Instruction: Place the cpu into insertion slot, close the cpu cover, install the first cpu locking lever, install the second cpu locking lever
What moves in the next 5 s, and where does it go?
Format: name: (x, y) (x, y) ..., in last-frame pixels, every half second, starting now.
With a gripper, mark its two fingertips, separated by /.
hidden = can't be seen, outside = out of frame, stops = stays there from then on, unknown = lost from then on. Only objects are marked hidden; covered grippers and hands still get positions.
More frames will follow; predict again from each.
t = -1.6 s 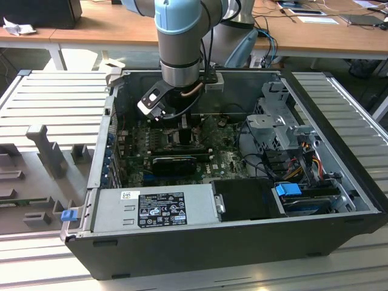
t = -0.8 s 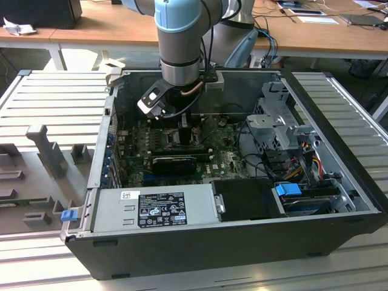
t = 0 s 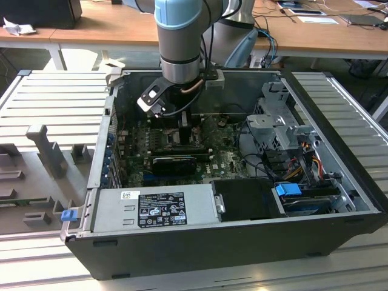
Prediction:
gripper: (185, 144)/(184, 131) (185, 139)/(184, 135) (184, 137)/(184, 137) (184, 137)/(184, 137) (185, 136)/(185, 136) (186, 136)/(186, 136) (186, 135)/(186, 134) (187, 130)/(187, 130) (187, 127)/(187, 127) (187, 124)/(187, 124) (187, 122)/(187, 122)

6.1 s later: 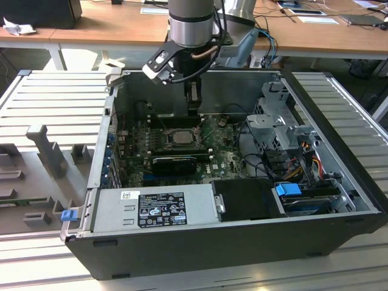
gripper: (191, 116)/(191, 116) (198, 116)/(198, 116) (205, 117)/(205, 117) (207, 119)/(207, 119) (210, 121)/(210, 121) (217, 121)/(217, 121) (222, 122)/(222, 122) (221, 124)/(221, 124) (217, 125)/(217, 125) (214, 125)/(214, 125) (211, 125)/(211, 125)

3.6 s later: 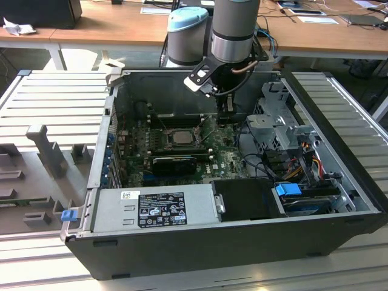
metal CPU socket cover: (205, 131) (203, 131) (201, 130) (199, 130) (197, 130) (195, 131) (192, 132) (189, 134) (186, 136) stops
gripper: (221, 124)/(221, 124) (216, 125)/(216, 125) (214, 125)/(214, 125) (210, 125)/(210, 125) (209, 125)/(209, 125) (207, 125)/(206, 125) (205, 125)/(205, 125) (204, 125)/(204, 125) (203, 125)/(203, 125) (201, 126)/(201, 125) (199, 126)/(199, 125)

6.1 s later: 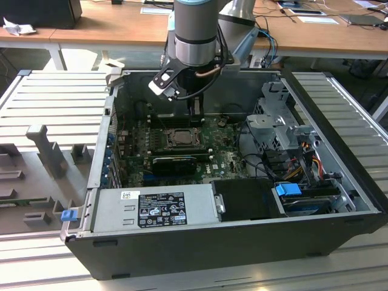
gripper: (194, 128)/(194, 128) (191, 130)/(191, 130) (189, 131)/(189, 131) (185, 132)/(185, 132) (182, 132)/(182, 132) (182, 132)/(182, 132) (182, 131)/(182, 131) (182, 128)/(182, 128) (182, 125)/(182, 125) (182, 123)/(182, 123) (183, 118)/(182, 118)

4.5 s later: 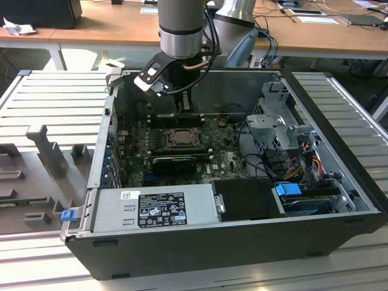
gripper: (182, 123)/(182, 123) (183, 118)/(182, 118) (183, 114)/(183, 114) (183, 111)/(183, 111) stops

